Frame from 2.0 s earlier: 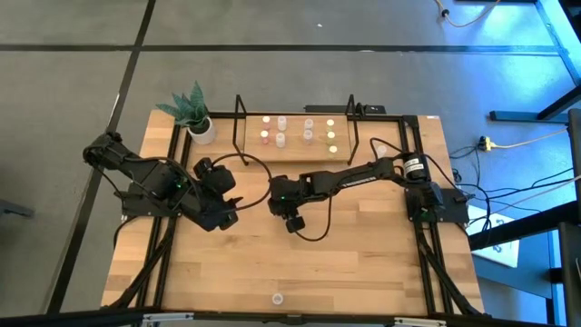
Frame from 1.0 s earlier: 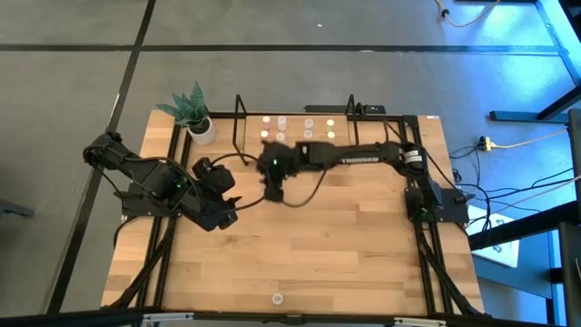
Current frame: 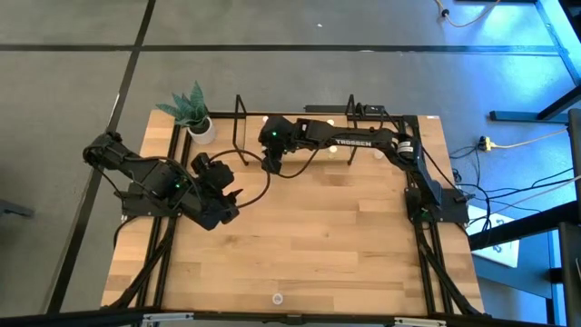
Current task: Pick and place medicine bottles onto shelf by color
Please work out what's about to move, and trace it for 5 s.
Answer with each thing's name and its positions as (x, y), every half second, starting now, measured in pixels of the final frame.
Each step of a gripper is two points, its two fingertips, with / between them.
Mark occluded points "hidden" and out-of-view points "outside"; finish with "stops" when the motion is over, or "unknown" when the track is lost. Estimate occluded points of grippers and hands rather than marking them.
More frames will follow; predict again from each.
robot's right gripper: (263, 151)/(265, 145) (260, 152)/(262, 146) (262, 154)/(264, 148) (262, 154)/(263, 148) (260, 151)/(262, 145) (260, 151)/(263, 145) (261, 153)/(264, 144) (262, 151)/(266, 139) (259, 153)/(263, 141) (260, 147)/(264, 135) (275, 149)/(278, 135)

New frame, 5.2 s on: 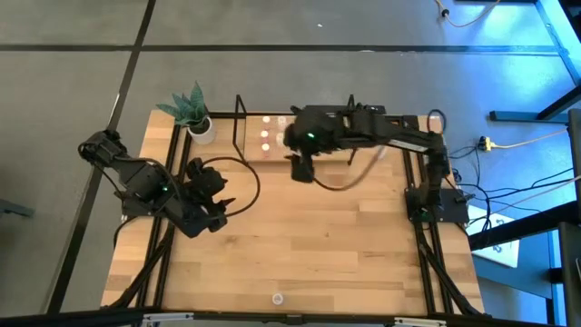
robot's left gripper: (228, 181)/(235, 198) (233, 200)/(232, 219) (258, 219)/(254, 239) (271, 259)/(269, 278) (271, 283)/(265, 301) (275, 284)/(269, 302) (272, 283)/(267, 300) (273, 283)/(270, 300) (275, 283)/(271, 303) (280, 284)/(275, 307) (282, 284)/(278, 307)
robot's right gripper: (284, 157)/(287, 141) (306, 193)/(305, 175) (333, 222)/(328, 204) (352, 236)/(344, 217) (347, 237)/(340, 218) (350, 241)/(342, 222) stops

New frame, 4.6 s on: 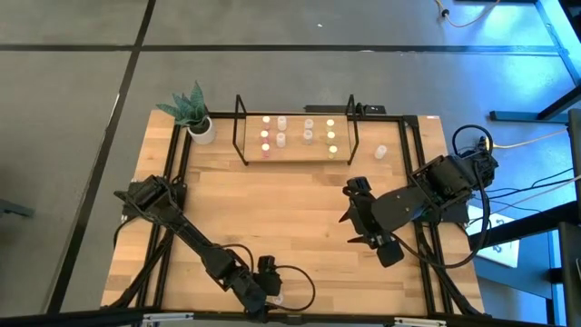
white medicine bottle: (278, 298) (278, 298) (278, 298) (277, 297) (279, 293) (284, 270) (295, 208) (296, 170) (298, 156) (304, 154) (306, 151)
robot's left gripper: (281, 283)/(277, 307) (282, 282)/(279, 306) (281, 280)/(278, 303) (282, 279)/(280, 299) (283, 282)/(282, 292) (290, 271)/(290, 280) (302, 205)/(304, 213) (301, 169)/(302, 176) (304, 152)/(305, 159) (310, 155)/(312, 161) (307, 146)/(310, 152)
robot's right gripper: (349, 242)/(341, 223) (347, 243)/(339, 224) (347, 243)/(339, 224) (347, 243)/(339, 224) (347, 243)/(339, 224) (347, 243)/(339, 224) (347, 243)/(338, 224) (324, 207)/(323, 186) (317, 151)/(326, 134) (320, 140)/(328, 124) (320, 140)/(328, 124)

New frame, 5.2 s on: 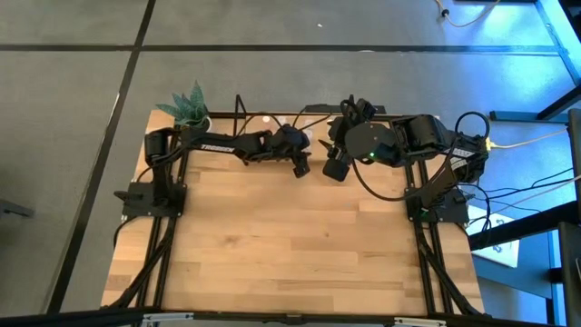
robot's left gripper: (307, 147)/(310, 153) (308, 148)/(311, 153) (308, 148)/(311, 154) (308, 148)/(312, 154) (308, 147)/(312, 154) (308, 146)/(312, 153) (309, 144)/(313, 151) (307, 143)/(313, 153) (308, 141)/(314, 151) (309, 138)/(314, 148) (296, 134)/(301, 145)
robot's right gripper: (320, 140)/(328, 124) (319, 140)/(328, 124) (319, 140)/(327, 124) (317, 147)/(324, 130) (315, 157)/(320, 141) stops

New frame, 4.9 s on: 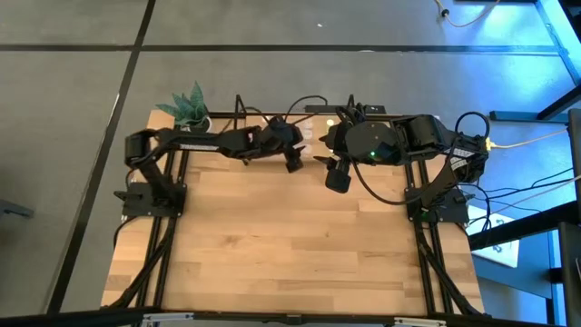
robot's left gripper: (302, 135)/(306, 146) (275, 131)/(280, 143) (263, 132)/(269, 144) stops
robot's right gripper: (315, 157)/(320, 140) (314, 157)/(320, 140) (307, 156)/(311, 138) (335, 141)/(343, 126) (373, 133)/(385, 124) (383, 148)/(396, 142) (384, 154)/(396, 150) (381, 150)/(392, 146) (376, 153)/(387, 149) stops

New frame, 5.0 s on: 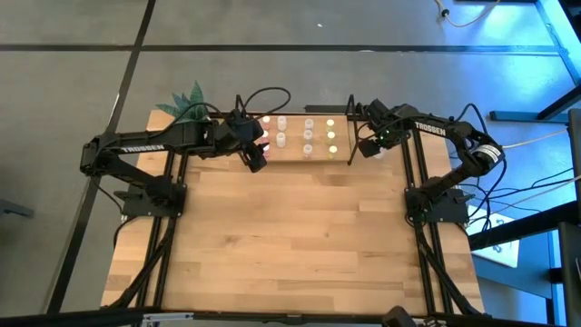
white medicine bottle: (380, 152) (380, 152) (381, 153) (383, 155) hidden hidden (320, 195) stops
robot's left gripper: (262, 131)/(268, 143) (262, 131)/(268, 143) (262, 131)/(268, 143) (262, 131)/(268, 143) (262, 131)/(268, 143) (262, 131)/(268, 143) (270, 151)/(272, 163) (270, 150)/(272, 163) (270, 150)/(272, 163) (270, 154)/(273, 166) (284, 170)/(285, 183)
robot's right gripper: (374, 152)/(384, 147) (374, 152)/(385, 148) (377, 152)/(383, 149) (382, 158)/(389, 155) (383, 178)/(390, 174) (344, 198)/(345, 190) (319, 200)/(318, 192) (320, 202)/(318, 193) (319, 201)/(318, 190) (324, 199)/(325, 188) (333, 181)/(335, 169)

